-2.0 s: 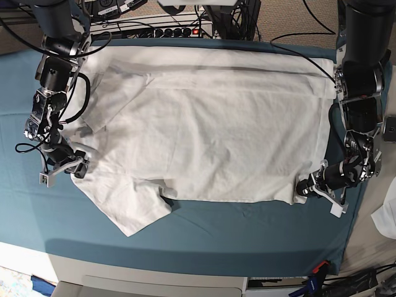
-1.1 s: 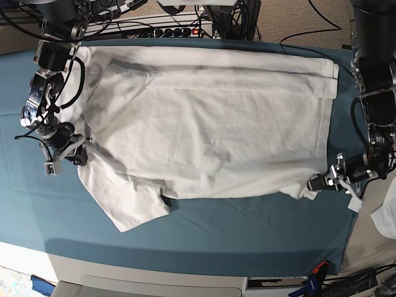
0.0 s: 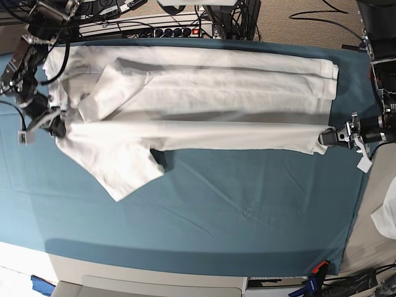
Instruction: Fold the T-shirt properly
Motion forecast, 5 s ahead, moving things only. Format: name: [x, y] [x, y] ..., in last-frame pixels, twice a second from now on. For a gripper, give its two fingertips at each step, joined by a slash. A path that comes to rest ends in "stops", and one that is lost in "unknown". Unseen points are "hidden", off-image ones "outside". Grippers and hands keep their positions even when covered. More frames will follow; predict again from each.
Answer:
robot's left gripper: [324, 146]/[324, 146] [323, 145]/[323, 145] [329, 140]/[329, 140] [329, 135]/[329, 135] [329, 135]/[329, 135] [332, 134]/[328, 135] [340, 138]/[336, 139] [339, 138]/[336, 139] [339, 138]/[336, 140] [356, 153]/[351, 154] [356, 156]/[350, 156]
robot's right gripper: [65, 133]/[63, 133] [65, 114]/[64, 114] [66, 121]/[64, 121] [66, 111]/[65, 111] [67, 105]/[66, 106] [67, 111]/[60, 112] [68, 112]/[61, 113] [71, 95]/[65, 95] [44, 100]/[39, 100] [29, 122]/[20, 122] [66, 158]/[56, 156]

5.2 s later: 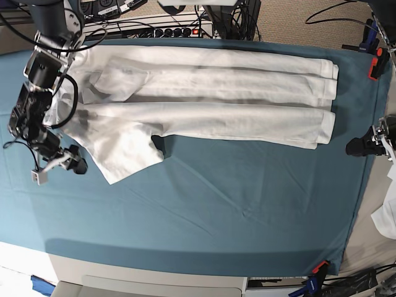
white T-shirt: [184, 101] [184, 101] [185, 100] [186, 99] [190, 95] stops
robot's left gripper: [356, 156]/[350, 156] [355, 156]/[350, 155] [355, 156]/[350, 155] [355, 156]/[350, 155] [348, 155]/[343, 154] [348, 155]/[343, 154] [348, 155]/[343, 154] [346, 143]/[341, 142] [343, 107]/[337, 107] [329, 110]/[323, 110] [323, 110]/[317, 111]
robot's right gripper: [87, 165]/[77, 162] [115, 170]/[106, 166] [111, 165]/[111, 165] [115, 163]/[114, 163] [140, 105]/[140, 105] [142, 75]/[140, 76] [154, 54]/[144, 61] [72, 97]/[57, 99] stops

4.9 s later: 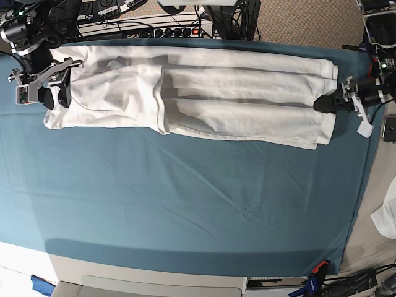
white T-shirt: [191, 93] [191, 93] [184, 94] [162, 93] [151, 93] [147, 94] [142, 95] [143, 95] [141, 95] stops
robot's left gripper: [325, 110]/[319, 110] [320, 111]/[319, 111] [287, 125]/[286, 124] [199, 103]/[198, 101] [187, 114]/[186, 112] [181, 115]/[180, 113] [169, 127]/[168, 124] [184, 140]/[182, 138] [169, 122]/[168, 119] [126, 95]/[123, 86] [135, 107]/[125, 86]
robot's right gripper: [71, 98]/[57, 100] [71, 98]/[57, 100] [59, 98]/[46, 97] [61, 97]/[48, 96] [61, 97]/[47, 96] [61, 98]/[47, 97] [61, 99]/[48, 98] [89, 101]/[75, 102] stops

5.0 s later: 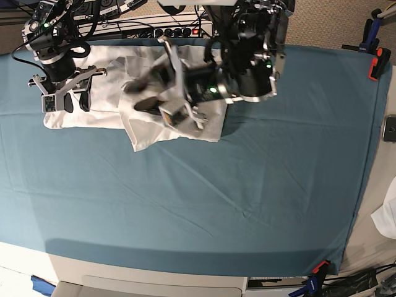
robot's left gripper: [135, 107]/[125, 86] [221, 101]/[220, 101] [203, 88]/[203, 88] [145, 74]/[145, 73] [213, 95]/[213, 95] [202, 82]/[202, 82] [179, 76]/[179, 76] [160, 86]/[160, 86] [132, 48]/[132, 47] [169, 113]/[169, 112] [191, 116]/[190, 116]
robot's right gripper: [91, 102]/[76, 104] [91, 102]/[76, 104] [91, 103]/[76, 104] [91, 103]/[76, 104] [91, 103]/[76, 104] [91, 104]/[76, 105] [90, 104]/[76, 105] [90, 104]/[76, 105] [91, 104]/[76, 105] [91, 104]/[76, 105] [131, 99]/[119, 106]

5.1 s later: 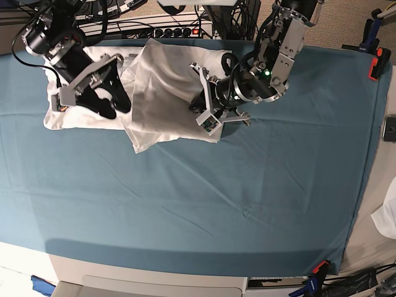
robot's left gripper: [192, 112]/[192, 112] [194, 110]/[194, 109] [194, 109]/[194, 109] [194, 101]/[194, 101] [197, 92]/[197, 92] stops
robot's right gripper: [131, 101]/[119, 107] [180, 109]/[180, 109] [184, 109]/[184, 109] [180, 118]/[180, 118] [142, 121]/[142, 121] [121, 128]/[121, 128] [148, 121]/[148, 121] [188, 76]/[188, 76] [158, 66]/[158, 66] [103, 77]/[103, 77] [24, 91]/[17, 91]

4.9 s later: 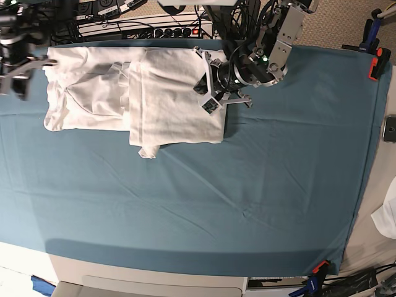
white T-shirt: [138, 94] [138, 94] [138, 94] [138, 94] [139, 94] [140, 94] [147, 95] [170, 97] [174, 98] [177, 98] [180, 98]
robot's left gripper: [197, 91]/[197, 91] [197, 92]/[197, 91] [197, 92]/[197, 92] [197, 92]/[197, 92] [197, 92]/[197, 92] [197, 92]/[197, 92] [197, 92]/[197, 92] [197, 92]/[197, 92] [189, 104]/[189, 104] [213, 86]/[213, 86] [213, 86]/[213, 86]
robot's right gripper: [35, 92]/[35, 92] [31, 91]/[22, 86] [42, 82]/[38, 76] [64, 99]/[60, 94] [78, 99]/[75, 95] [78, 98]/[78, 97] [89, 94]/[87, 94] [154, 90]/[152, 91] [185, 93]/[183, 95] [192, 109]/[190, 110] [210, 103]/[208, 104]

